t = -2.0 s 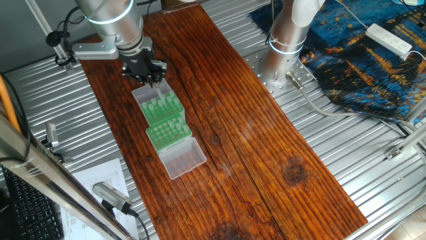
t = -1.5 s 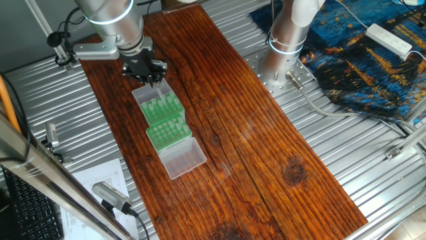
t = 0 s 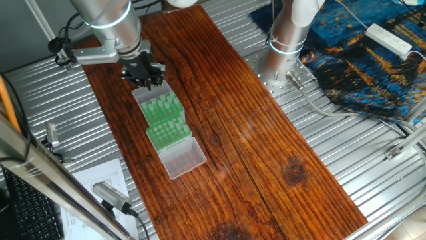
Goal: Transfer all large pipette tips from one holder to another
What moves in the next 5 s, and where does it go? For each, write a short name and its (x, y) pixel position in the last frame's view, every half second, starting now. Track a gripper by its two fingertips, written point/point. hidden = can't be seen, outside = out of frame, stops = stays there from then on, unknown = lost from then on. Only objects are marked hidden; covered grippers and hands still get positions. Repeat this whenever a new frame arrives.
gripper: (156, 89)/(150, 89) (156, 99)/(150, 99) (164, 111)/(158, 110) (168, 119)/(163, 118) (171, 124)/(166, 121) (171, 126)/(167, 122) stops

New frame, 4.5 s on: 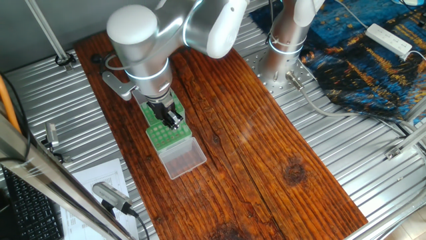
clear pipette tip: (173, 129) (173, 129) (173, 129) (174, 129) (173, 128) (171, 126) (170, 125) (168, 122) (166, 116) (164, 110) (162, 107)
gripper: (172, 129)/(168, 125) (172, 128)/(168, 125) (173, 128)/(169, 124) (172, 127)/(170, 125) (172, 126)/(170, 125) (170, 125)/(169, 123) (167, 121)/(165, 119) (163, 115)/(161, 114) (162, 110)/(160, 108) (160, 102)/(157, 101) (157, 98)/(154, 97)

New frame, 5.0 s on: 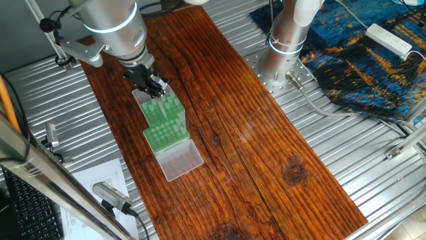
clear pipette tip: (162, 107) (158, 104) (152, 99) (152, 98) (152, 98) (153, 99) (153, 101) (154, 104) (155, 108) hidden hidden
gripper: (156, 97)/(154, 96) (152, 93)/(149, 92) (147, 89)/(144, 89) (148, 88)/(145, 87) (147, 88)/(145, 87) (148, 89)/(145, 88) (149, 93)/(147, 92) (151, 94)/(145, 93) (154, 107)/(148, 106) (166, 119)/(160, 117) (171, 126)/(166, 124)

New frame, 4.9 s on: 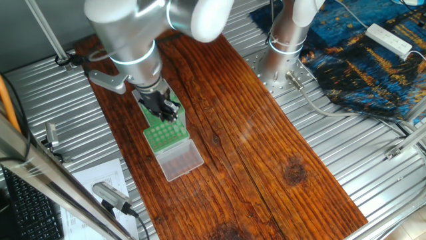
gripper: (169, 122)/(164, 120) (173, 128)/(168, 126) (174, 129)/(169, 126) (175, 131)/(170, 129) (177, 132)/(172, 129) (178, 132)/(173, 129) (178, 132)/(173, 129) (178, 132)/(173, 129) (177, 131)/(175, 129) (177, 130)/(175, 128) (175, 126)/(172, 125)

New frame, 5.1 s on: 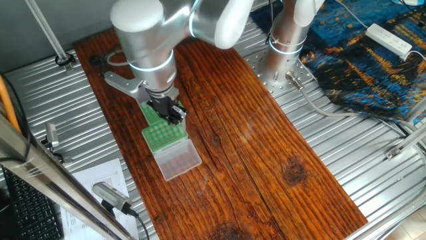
clear pipette tip: (176, 129) (174, 127) (170, 121) (166, 117) (160, 113) (150, 107) (140, 103) (139, 100) (140, 98) stops
gripper: (173, 125)/(171, 123) (170, 121)/(168, 120) (167, 113)/(164, 112) (160, 107)/(158, 106) (153, 102)/(150, 101) (143, 96)/(140, 95) (137, 93)/(134, 93) (135, 91)/(132, 91) (137, 90)/(134, 90) stops

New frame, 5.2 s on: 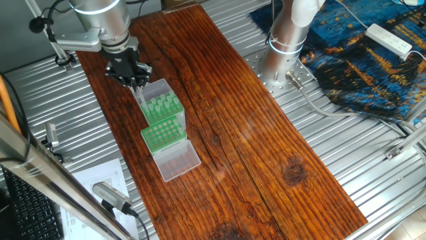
clear pipette tip: (142, 99) (144, 101) (147, 111) stops
gripper: (139, 90)/(136, 90) (140, 90)/(137, 90) (142, 91)/(135, 91) (151, 102)/(145, 101) (163, 112)/(157, 110) (173, 122)/(168, 120) (177, 125)/(172, 122) stops

